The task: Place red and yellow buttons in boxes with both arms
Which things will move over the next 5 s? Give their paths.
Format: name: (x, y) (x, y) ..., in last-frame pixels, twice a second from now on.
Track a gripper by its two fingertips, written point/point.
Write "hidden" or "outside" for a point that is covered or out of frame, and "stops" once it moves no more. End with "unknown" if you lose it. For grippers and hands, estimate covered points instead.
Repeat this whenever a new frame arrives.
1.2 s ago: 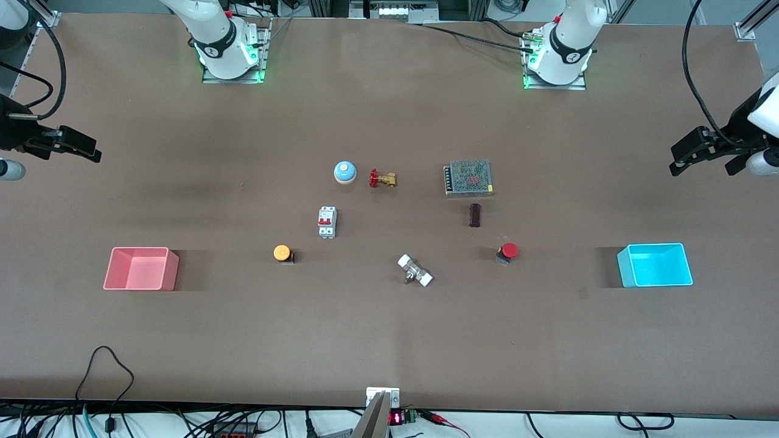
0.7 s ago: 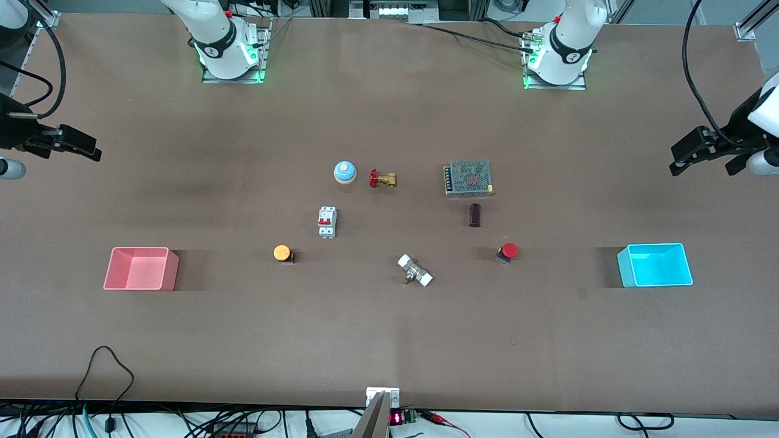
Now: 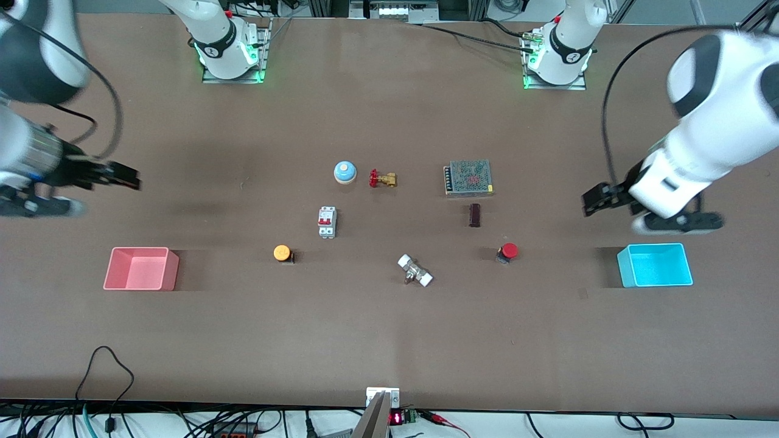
yellow button: (284, 254) (284, 254) (284, 254) (284, 254) (284, 254) (284, 254) (254, 257) (216, 261) (165, 259) (124, 257) (138, 265)
red button: (508, 253) (508, 253) (508, 253) (510, 255) (513, 258) (517, 261) (562, 262) (620, 262) (663, 261) (667, 259) (654, 260)
robot's left gripper: (586, 212)/(629, 211) (533, 242)/(570, 238) (499, 254)/(532, 249) (492, 251)/(522, 247) (498, 251)/(515, 249) (505, 256)/(519, 254) (543, 264)/(558, 261) (604, 264)/(620, 262) (662, 258)/(678, 258) (657, 257)/(673, 257) (648, 259)/(663, 259)
robot's right gripper: (94, 186)/(137, 186) (181, 232)/(219, 228) (236, 253)/(272, 249) (258, 252)/(293, 249) (260, 251)/(294, 249) (263, 253)/(292, 251) (272, 255)/(289, 255) (258, 265)/(272, 265) (132, 255)/(147, 259) (113, 255)/(127, 257) (127, 264)/(140, 265)

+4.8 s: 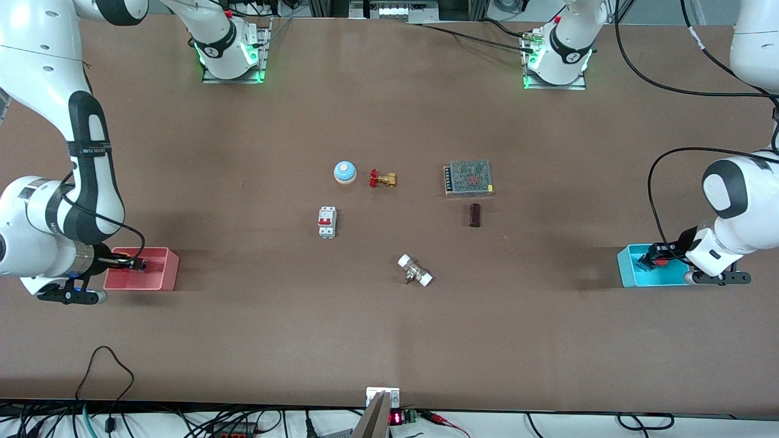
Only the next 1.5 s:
robot's left gripper: (649, 258)/(664, 258) (647, 262)/(672, 263) (644, 270)/(676, 272) (625, 247)/(659, 249)

